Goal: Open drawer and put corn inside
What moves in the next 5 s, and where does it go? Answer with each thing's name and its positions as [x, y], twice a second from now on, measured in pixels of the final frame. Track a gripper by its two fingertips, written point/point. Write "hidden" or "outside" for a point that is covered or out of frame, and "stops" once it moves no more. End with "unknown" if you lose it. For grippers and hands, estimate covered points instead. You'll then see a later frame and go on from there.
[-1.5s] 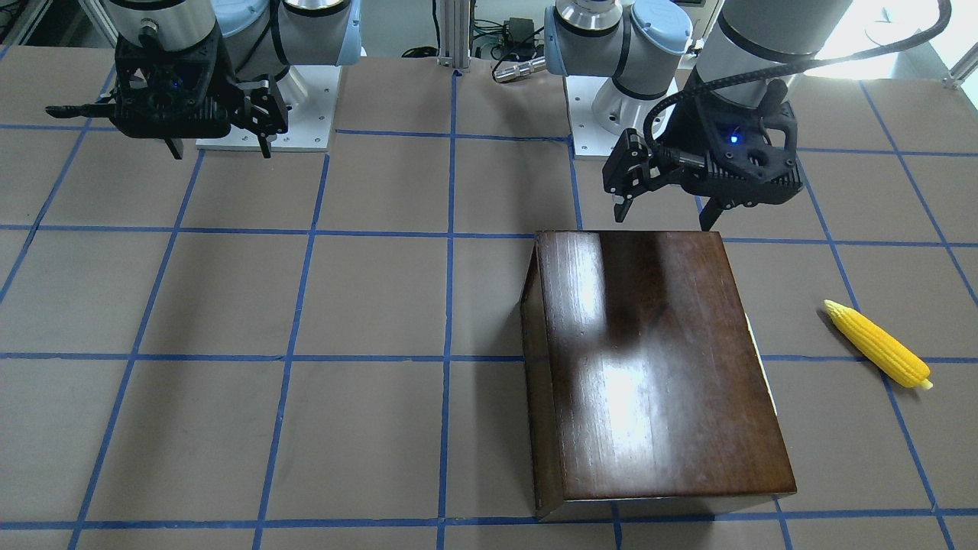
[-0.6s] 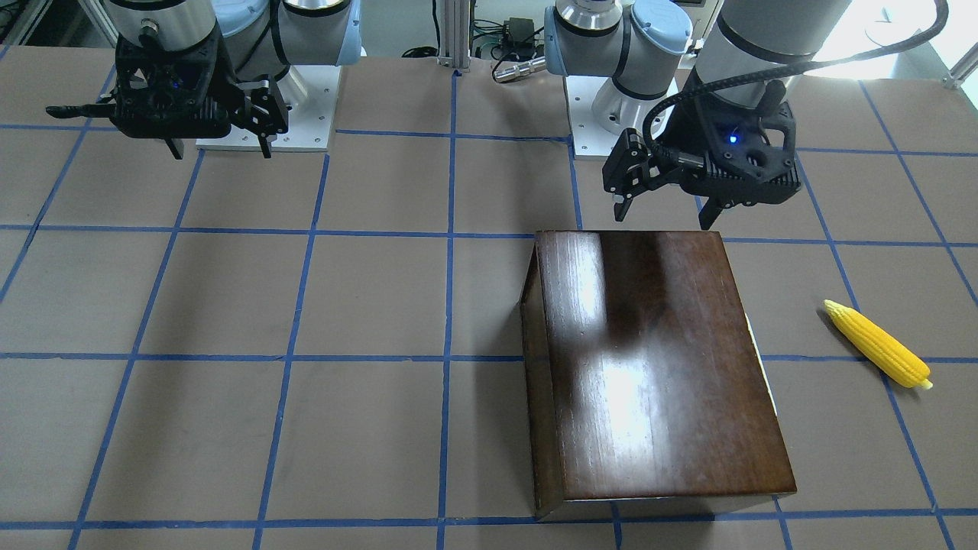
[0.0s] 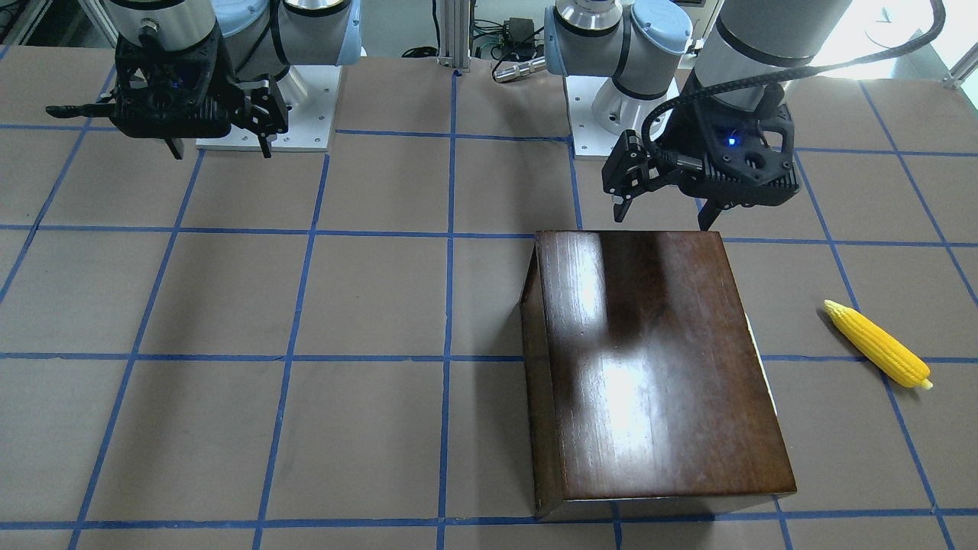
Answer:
robot's left gripper: [696, 227]/[619, 219] [695, 226]/[619, 219] [713, 229]/[636, 223] [832, 243]/[762, 247] [910, 260]/[847, 264] [892, 299]/[838, 294] [843, 329]/[799, 318] [809, 336]/[770, 324] [795, 350]/[756, 340] [786, 359]/[747, 349] [778, 362]/[740, 351]

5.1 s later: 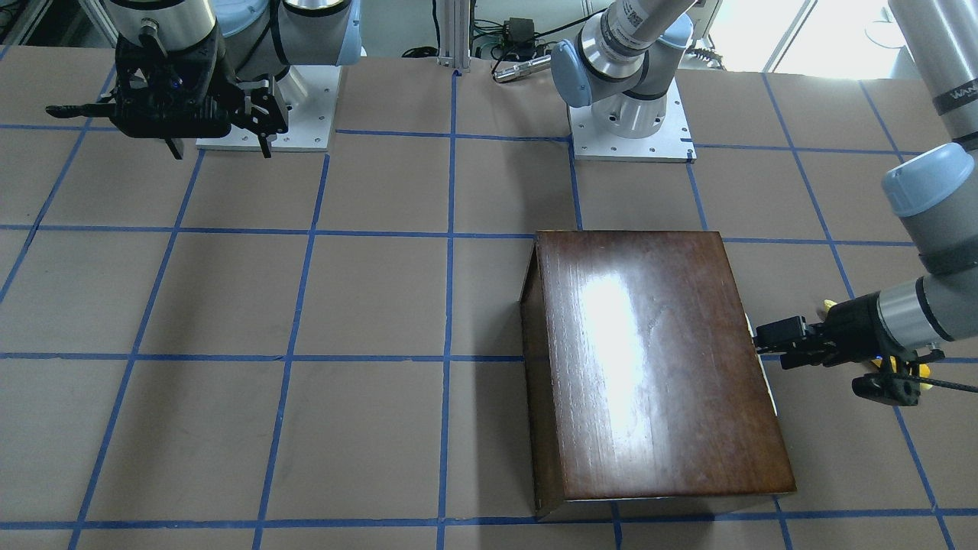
wooden drawer with handle: [666, 368] [668, 368] [670, 368] [672, 368] [680, 368] [689, 367] [701, 366] [716, 366] [727, 365] [735, 365] [742, 365]
robot's left gripper: [777, 362]/[739, 351] [777, 362]/[738, 352] [780, 362]/[741, 352] [783, 362]/[743, 352] [789, 363]/[749, 353] [799, 361]/[760, 352] [810, 358]/[771, 350] [822, 352]/[783, 346] [831, 349]/[793, 344] [837, 348]/[797, 343] [845, 345]/[806, 340]

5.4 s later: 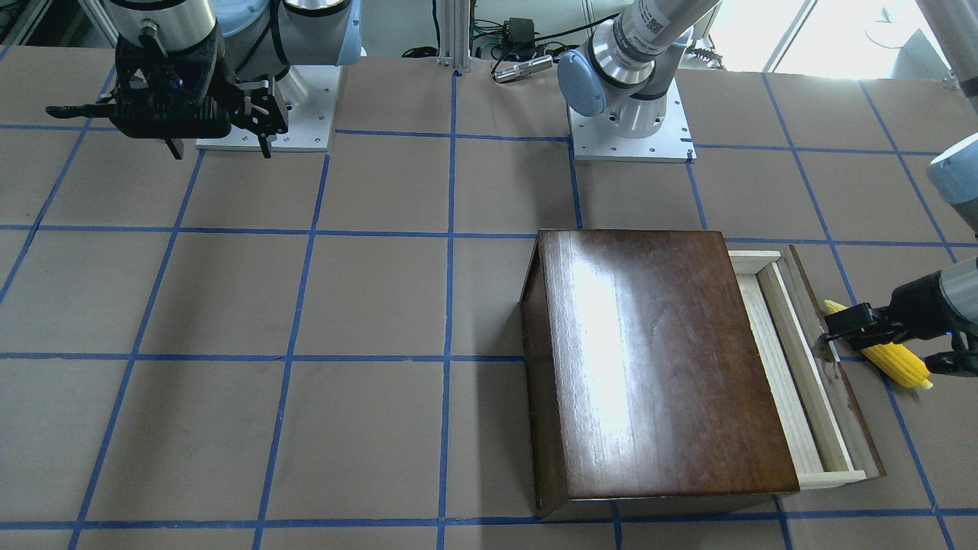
robot's left gripper: [848, 344]/[809, 340] [854, 341]/[815, 337] [861, 338]/[822, 334] [881, 331]/[838, 327] [921, 307]/[873, 305] [954, 318]/[906, 323] [936, 341]/[892, 347] [923, 349]/[881, 357] [913, 353]/[872, 360] [909, 354]/[867, 361] [901, 359]/[875, 364]

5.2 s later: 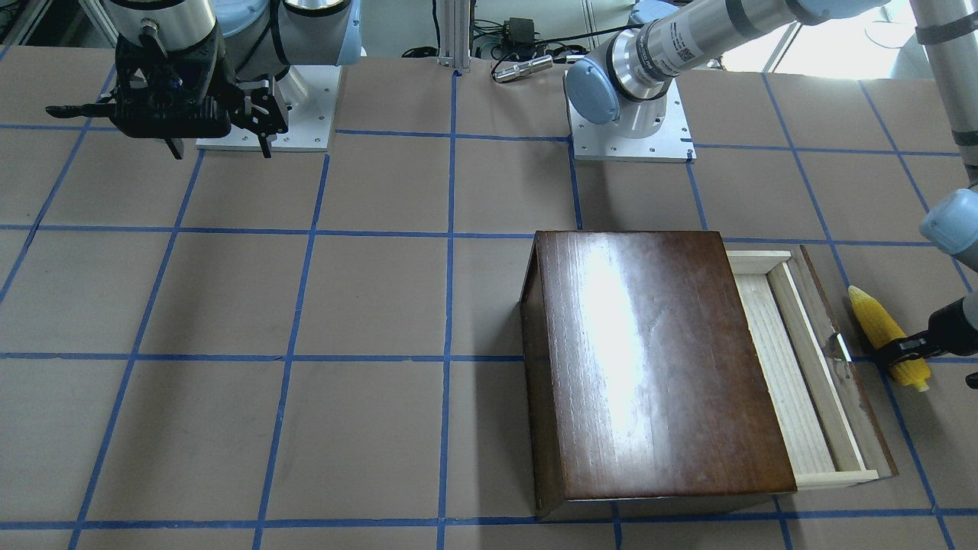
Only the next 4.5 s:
yellow corn cob: [886, 338] [904, 323] [922, 308] [925, 303] [882, 329] [838, 355] [804, 376] stops
robot's left gripper: [898, 361]/[878, 364] [902, 360]/[883, 364] [928, 346]/[922, 346] [923, 343]/[920, 343] [849, 367]/[846, 367] [818, 376]/[806, 376] [849, 363]/[793, 360] [813, 303]/[743, 298] [728, 242]/[658, 242] [713, 217]/[642, 221]

